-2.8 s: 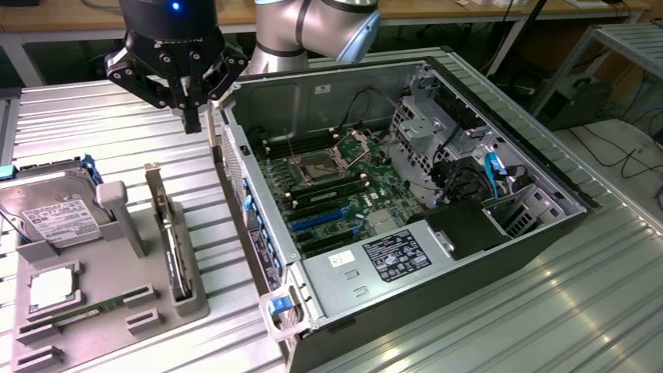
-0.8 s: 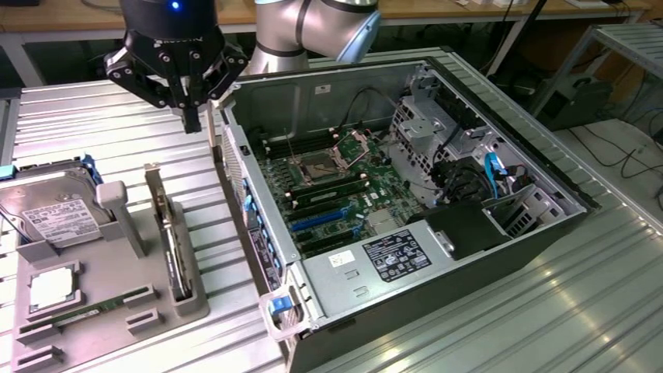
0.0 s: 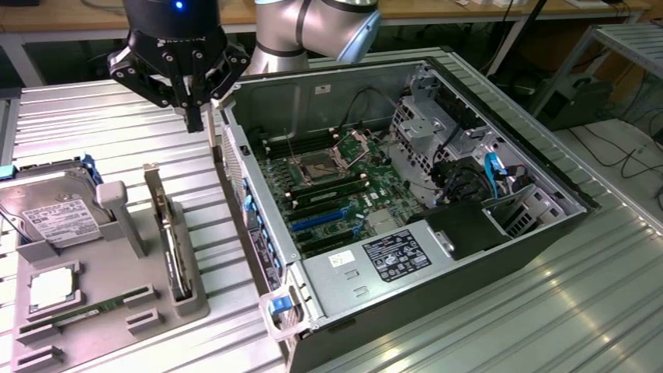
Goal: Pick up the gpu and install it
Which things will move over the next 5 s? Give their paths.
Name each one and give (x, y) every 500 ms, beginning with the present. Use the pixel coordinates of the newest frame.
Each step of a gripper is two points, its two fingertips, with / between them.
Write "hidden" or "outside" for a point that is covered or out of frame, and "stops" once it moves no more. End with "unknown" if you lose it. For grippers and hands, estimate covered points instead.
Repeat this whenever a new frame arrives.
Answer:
gripper: (196, 126)/(195, 127) (194, 127)/(194, 127) (191, 127)/(190, 127) (187, 128)/(186, 128) (183, 129)/(182, 129) (179, 129)/(179, 129) (176, 130)/(175, 130) (172, 130)/(172, 130) (169, 131)/(168, 131) (175, 130)/(174, 130) (182, 131)/(182, 131)

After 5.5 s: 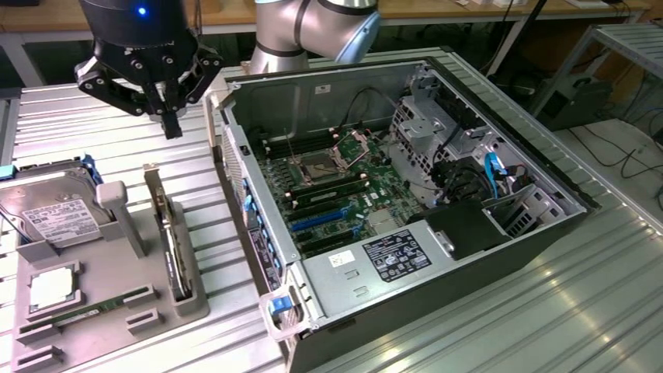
gripper: (174, 132)/(174, 132) (182, 130)/(181, 131) (189, 129)/(188, 129) (191, 129)/(191, 129) (193, 128)/(192, 128) (191, 129)/(191, 129) (189, 129)/(189, 129) (188, 129)/(187, 129) (185, 130)/(184, 130) (180, 130)/(179, 131) (174, 131)/(174, 131)

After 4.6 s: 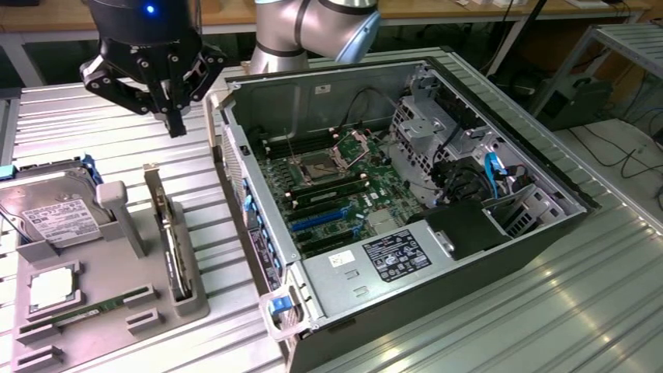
gripper: (179, 131)/(178, 131) (173, 131)/(173, 132) (169, 132)/(168, 132) (164, 133)/(163, 133) (160, 134)/(159, 134) (155, 134)/(155, 135) (151, 135)/(151, 135) (148, 136)/(147, 136) stops

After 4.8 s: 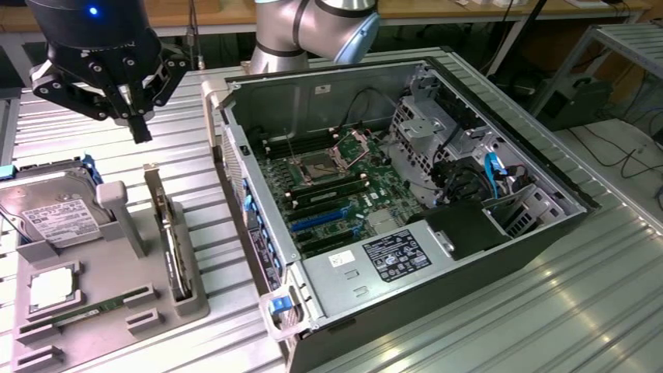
gripper: (143, 136)/(142, 137) (144, 136)/(143, 136) (145, 136)/(144, 136) (147, 135)/(146, 136) (150, 135)/(149, 135) (157, 133)/(147, 136) (169, 130)/(138, 138) (179, 125)/(131, 138) stops

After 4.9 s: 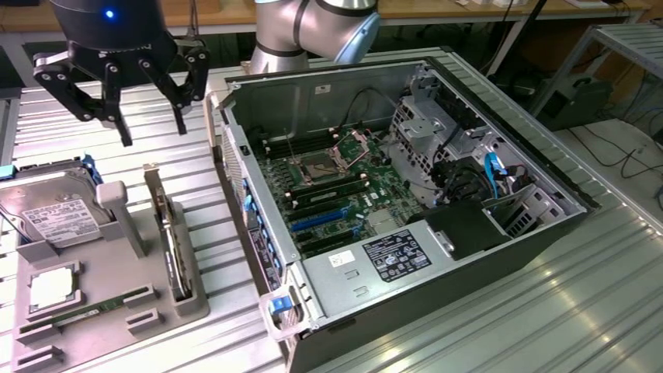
gripper: (180, 129)/(132, 139) (177, 131)/(128, 141) (178, 136)/(129, 147) (180, 143)/(130, 155) (182, 149)/(131, 161) (183, 155)/(132, 168) (182, 158)/(131, 171) (178, 161)/(127, 174) (176, 162)/(125, 175) (175, 165)/(124, 178) (176, 169)/(125, 183)

